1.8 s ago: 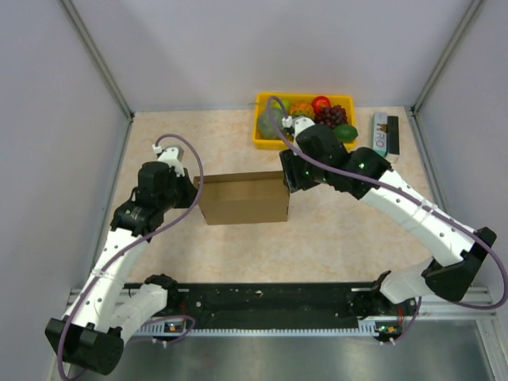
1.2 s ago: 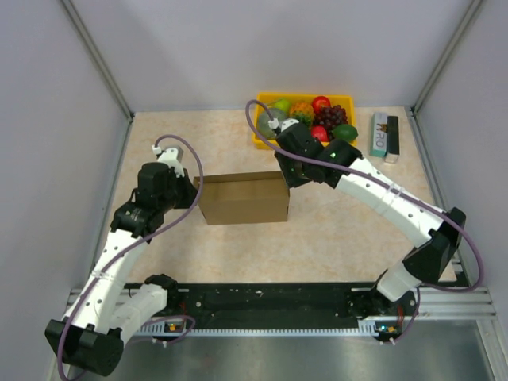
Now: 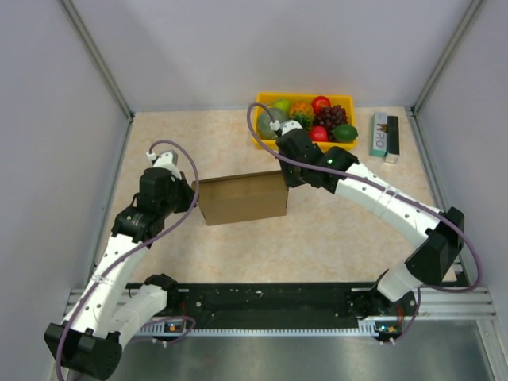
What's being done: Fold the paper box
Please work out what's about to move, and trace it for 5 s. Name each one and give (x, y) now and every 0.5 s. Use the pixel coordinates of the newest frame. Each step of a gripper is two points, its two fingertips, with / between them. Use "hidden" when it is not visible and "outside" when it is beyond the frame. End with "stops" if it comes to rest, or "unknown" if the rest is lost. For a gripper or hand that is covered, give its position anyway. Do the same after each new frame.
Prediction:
brown cardboard box: (242, 198) (243, 200) (245, 204) (245, 205) (247, 207) (249, 208) stops
robot's left gripper: (196, 196)/(196, 196) (188, 204)/(198, 202) (183, 193)/(204, 190) (194, 183)/(210, 176) (197, 196)/(207, 192) (204, 200)/(210, 199) (204, 200)/(209, 199) (204, 200)/(208, 199) (203, 201)/(206, 200) stops
robot's right gripper: (289, 177)/(289, 177) (289, 179)/(289, 179) (291, 179)/(292, 179) (292, 181)/(292, 181) (291, 182)/(292, 182) (294, 185)/(295, 185) (290, 189)/(311, 183) (246, 182)/(250, 183) (256, 180)/(259, 181) (277, 186)/(278, 186) (230, 183)/(231, 183)

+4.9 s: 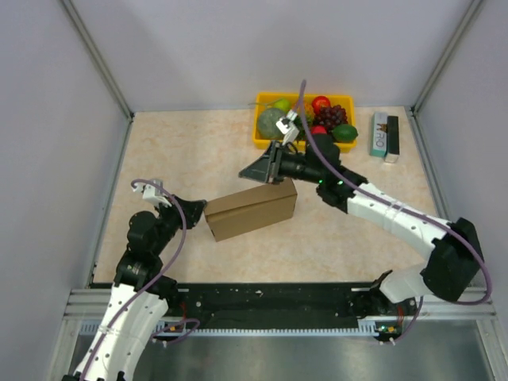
robot's left gripper: (202, 202)/(205, 202) (198, 207)/(204, 205) (163, 196)/(179, 192) (163, 201)/(180, 197) (162, 201)/(179, 197) (161, 202)/(178, 197) (161, 202)/(179, 198) (177, 203)/(196, 200) (197, 207)/(215, 205) (202, 189)/(220, 192) (235, 193)/(248, 200)
robot's right gripper: (240, 174)/(241, 174) (225, 192)/(226, 192) (205, 206)/(206, 206) (196, 198)/(198, 198) (196, 206)/(197, 206) (197, 217)/(198, 217) (194, 201)/(195, 200) (210, 208)/(211, 208) (263, 175)/(271, 174) (272, 206)/(280, 205) (290, 208)/(302, 207)

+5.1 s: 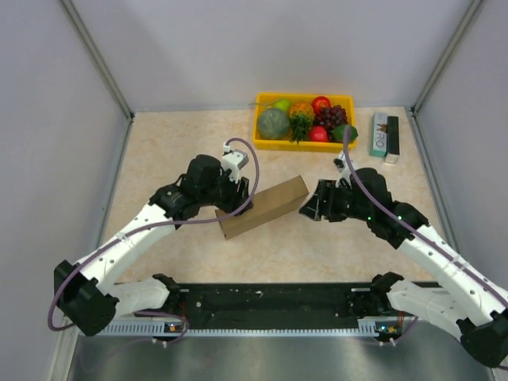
brown cardboard box: (262, 207) (278, 247) (277, 241) (280, 232) (324, 224) (364, 220) (391, 225) (400, 224) (405, 222) stops
robot's left gripper: (241, 199)/(252, 205) (250, 216)/(268, 226) (237, 208)/(257, 213) (256, 217)/(272, 219) (292, 222)/(306, 221) (333, 212)/(344, 211) (365, 225)/(374, 222) (367, 207)/(379, 204) (371, 204)/(384, 202) (351, 209)/(367, 208) (250, 171)/(269, 179)
robot's right gripper: (301, 209)/(315, 209) (321, 225)/(340, 227) (304, 265)/(319, 273) (306, 205)/(318, 216) (340, 174)/(363, 180) (347, 177)/(370, 183) (350, 179)/(373, 186) (351, 182)/(374, 188) (349, 185)/(371, 191) (347, 188)/(370, 194) (353, 196)/(381, 200)

